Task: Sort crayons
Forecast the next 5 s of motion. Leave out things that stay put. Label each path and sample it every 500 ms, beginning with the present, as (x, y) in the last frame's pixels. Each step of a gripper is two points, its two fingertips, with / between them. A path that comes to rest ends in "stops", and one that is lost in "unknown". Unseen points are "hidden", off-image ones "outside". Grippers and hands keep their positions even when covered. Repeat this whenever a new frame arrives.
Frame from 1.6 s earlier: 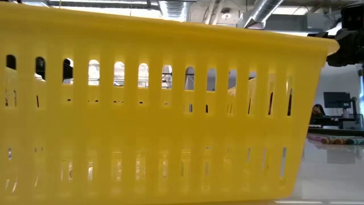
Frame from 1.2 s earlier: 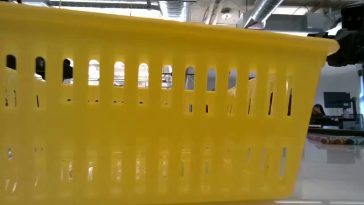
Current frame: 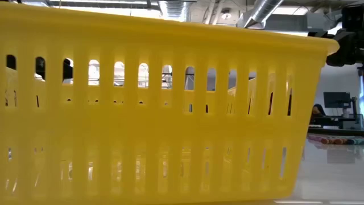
black robot gripper: (279, 57)/(273, 59) (281, 63)/(273, 65) (258, 67)/(250, 69) (219, 69)/(213, 71) (179, 71)/(175, 73) (173, 100)/(162, 100) (177, 124)/(165, 124) (179, 133)/(167, 133) (179, 136)/(168, 136) (177, 138)/(170, 138) (175, 137)/(170, 137)

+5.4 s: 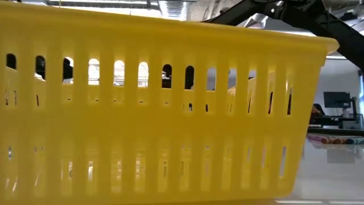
brown marker: hidden hidden hidden hidden hidden hidden hidden (115, 72) (122, 160) (127, 155) (127, 157)
black robot gripper: (173, 132)/(169, 132) (163, 119)/(158, 119) (159, 97)/(154, 97) (158, 61)/(154, 61) outside outside outside (159, 77)/(156, 74) (159, 117)/(154, 109) (177, 71)/(171, 71) (185, 57)/(176, 60)

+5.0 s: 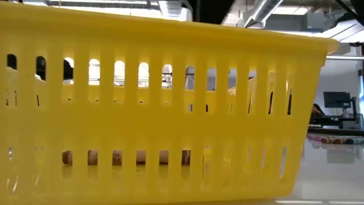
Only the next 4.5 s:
pink marker: (315, 138) (315, 138) (315, 138) (315, 138) (315, 138) (315, 138) (315, 138) (312, 138) (307, 138) (302, 139)
black robot gripper: (185, 57)/(176, 60) (180, 57)/(173, 60) (175, 89)/(163, 89) (211, 103)/(194, 103) (257, 111)/(236, 110) (304, 119)/(279, 118) (313, 131)/(287, 130) (307, 139)/(285, 137) (301, 140)/(284, 138) (298, 140)/(286, 139)

